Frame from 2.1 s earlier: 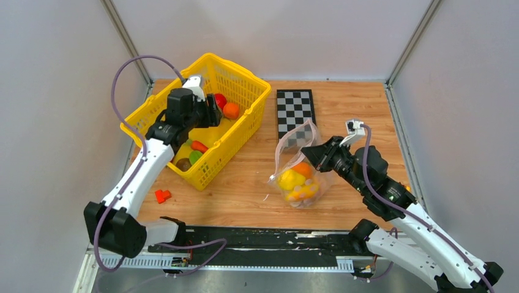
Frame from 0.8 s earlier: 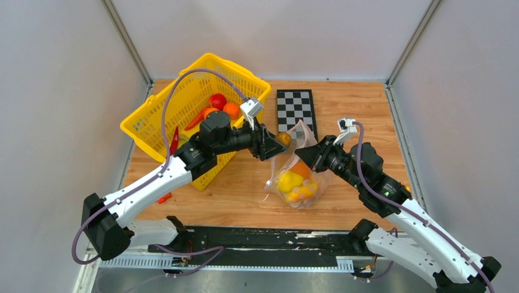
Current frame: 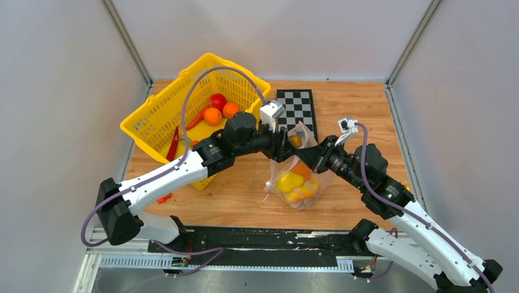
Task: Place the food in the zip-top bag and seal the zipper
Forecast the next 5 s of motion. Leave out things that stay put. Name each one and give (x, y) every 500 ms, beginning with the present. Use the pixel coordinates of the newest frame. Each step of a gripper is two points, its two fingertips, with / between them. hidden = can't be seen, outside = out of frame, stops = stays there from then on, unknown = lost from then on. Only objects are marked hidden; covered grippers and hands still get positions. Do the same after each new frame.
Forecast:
robot's left gripper: (288, 142)/(299, 151) (297, 141)/(310, 150) (290, 143)/(304, 154) (264, 128)/(284, 140) (214, 108)/(238, 109) (218, 115)/(238, 113) (233, 123)/(251, 119) (237, 126)/(252, 121) (230, 127)/(241, 124) (216, 121)/(229, 118) (206, 109)/(219, 107)
robot's right gripper: (295, 151)/(296, 150) (305, 148)/(306, 148) (308, 147)/(308, 147) (306, 147)/(307, 147) (306, 147)/(307, 147) (307, 147)/(307, 147) (307, 147)/(308, 147) (307, 147)/(308, 147) (307, 147)/(307, 147) (305, 148)/(306, 148) (299, 150)/(300, 150)

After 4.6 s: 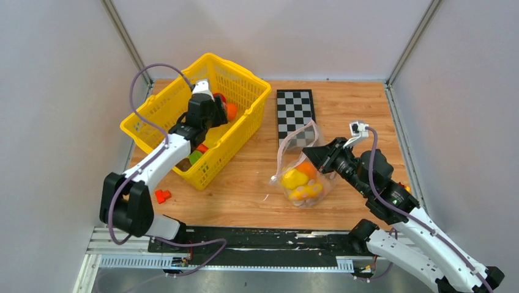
pink peach: hidden (224, 101) (237, 108) (265, 132) (280, 145) (284, 147) (279, 144) (282, 143) (287, 150) hidden hidden
robot's left gripper: (212, 115)/(225, 113) (208, 108)/(222, 106) (234, 111)/(244, 115) (266, 138)/(271, 148) (275, 146)/(281, 156) (277, 147)/(284, 159) (271, 143)/(280, 155) (273, 142)/(282, 155) (280, 151)/(288, 164) (284, 147)/(295, 164) (281, 142)/(294, 160)
robot's right gripper: (304, 149)/(304, 149) (298, 150)/(299, 150) (295, 152)/(296, 152) (295, 152)/(295, 152) (290, 153)/(291, 152) (289, 153)/(290, 153) (287, 153)/(287, 153) (287, 152)/(288, 152) (289, 152)/(290, 152) (291, 151)/(292, 151) (295, 149)/(295, 149)

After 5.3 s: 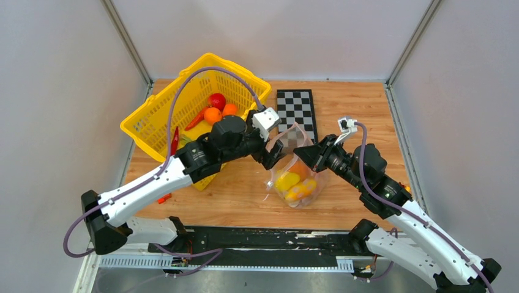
orange: (212, 116) (212, 116) (212, 116) (212, 116) (213, 116) (215, 117) (215, 120) (209, 125) (202, 130) (199, 130) (211, 121)
robot's left gripper: (270, 133)/(286, 153) (222, 117)/(247, 124) (191, 120)/(216, 115) (181, 127)/(205, 124) (199, 112)/(219, 105) (202, 117)/(220, 108) (204, 119)/(218, 112) (195, 130)/(210, 122) (189, 129)/(204, 121) (190, 124)/(205, 116) (204, 111)/(218, 110)

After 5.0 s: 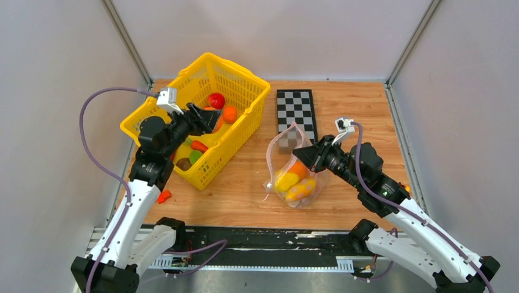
orange: (211, 121) (230, 124) (250, 131) (274, 142) (279, 144) (280, 145) (282, 147) (282, 150) (285, 150) (289, 153) (291, 160)
robot's left gripper: (205, 111)/(220, 110) (231, 110)/(240, 118) (254, 118)/(260, 128) (281, 132)/(288, 143) (278, 133)/(290, 144) (284, 134)/(296, 144) (288, 136)/(298, 145) (280, 141)/(293, 149) (291, 140)/(301, 146) (295, 141)/(306, 146) (295, 147)/(307, 152)

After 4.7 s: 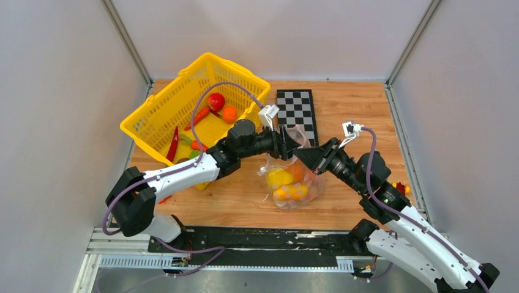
clear zip-top bag: (291, 170) (292, 170) (292, 170) (292, 170) (292, 171) (290, 168) (282, 161) (277, 158) stops
orange: (294, 172) (298, 172) (296, 172) (295, 173) (295, 173) (291, 171) (278, 164) (262, 164) (267, 167) stops
robot's left gripper: (296, 146)/(307, 150) (295, 146)/(307, 151) (291, 144)/(304, 151) (273, 136)/(289, 146) (263, 140)/(279, 148) (280, 144)/(280, 144) (280, 140)/(280, 140) (270, 138)/(270, 138) (278, 142)/(278, 142) stops
robot's right gripper: (293, 150)/(294, 150) (295, 150)/(296, 150) (296, 151)/(296, 151) (295, 150)/(296, 150) (293, 150)/(294, 150) (285, 148)/(286, 148) (282, 141)/(282, 141) (299, 146)/(300, 146) (299, 143)/(303, 141) (294, 151)/(320, 141) (284, 169)/(301, 154)

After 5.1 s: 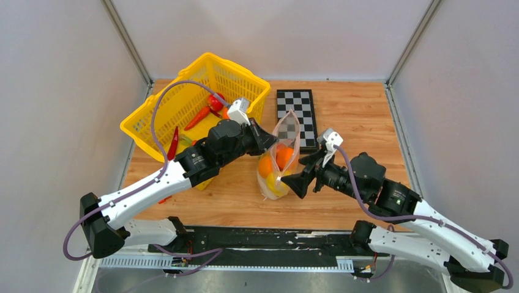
clear zip-top bag: (279, 158) (278, 157) (278, 156) (279, 156) (280, 158) (283, 167) (287, 185) (275, 202) (274, 197) (273, 192) (272, 191)
orange: (285, 157) (284, 156) (284, 156) (284, 155) (283, 156) (285, 164) (287, 180) (262, 207) (261, 198) (260, 193) (259, 194)
orange: (267, 166) (267, 165) (267, 165) (268, 166) (268, 169) (272, 180) (281, 200) (283, 222) (279, 213) (283, 205) (282, 204)
yellow lemon: (277, 183) (277, 181) (277, 180) (278, 180) (280, 181) (283, 186) (288, 199) (289, 201) (284, 191) (283, 184) (281, 183)
robot's left gripper: (278, 138)/(278, 138) (276, 136)/(276, 136) (276, 136)/(276, 136) (276, 135)/(276, 135) (277, 135)/(278, 135) (256, 128)/(276, 129) (233, 119)/(256, 126) (222, 114)/(246, 126) (262, 130)/(273, 151) (271, 144)/(271, 170) (276, 153)/(277, 180)
robot's right gripper: (282, 177)/(298, 160) (269, 189)/(287, 170) (266, 184)/(290, 175) (280, 175)/(287, 173) (286, 172)/(287, 172) (294, 167)/(294, 167) (284, 184)/(285, 183) (289, 184)/(289, 183) (290, 170)/(290, 169) (287, 170)/(287, 169) (285, 168)/(286, 167)

